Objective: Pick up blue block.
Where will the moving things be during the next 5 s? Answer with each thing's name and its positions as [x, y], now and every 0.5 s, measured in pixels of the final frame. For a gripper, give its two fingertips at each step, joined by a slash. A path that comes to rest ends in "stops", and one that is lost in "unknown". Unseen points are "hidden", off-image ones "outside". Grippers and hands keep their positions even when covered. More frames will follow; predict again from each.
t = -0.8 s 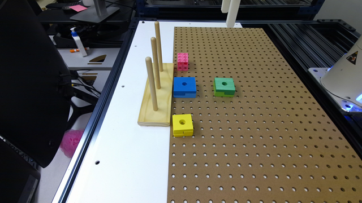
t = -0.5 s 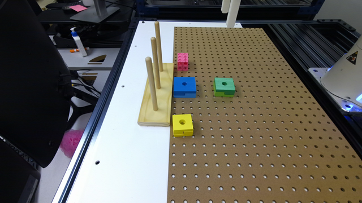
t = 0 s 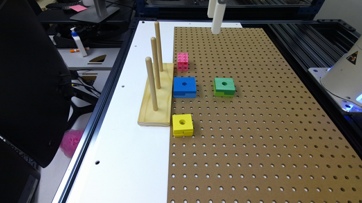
blue square block: [184, 87] [184, 87] [184, 87] [184, 87] [184, 87] [184, 87] [184, 87] [184, 87] [184, 87] [185, 81] [186, 70]
white robot gripper: [215, 33]/[210, 16] [207, 33]/[202, 17] [197, 49]/[194, 32] [193, 65]/[191, 48] [191, 76]/[190, 57] [190, 85]/[189, 66] [189, 92]/[188, 73] [186, 96]/[185, 76] [184, 100]/[184, 80] [184, 94]/[184, 75] [185, 83]/[185, 65]

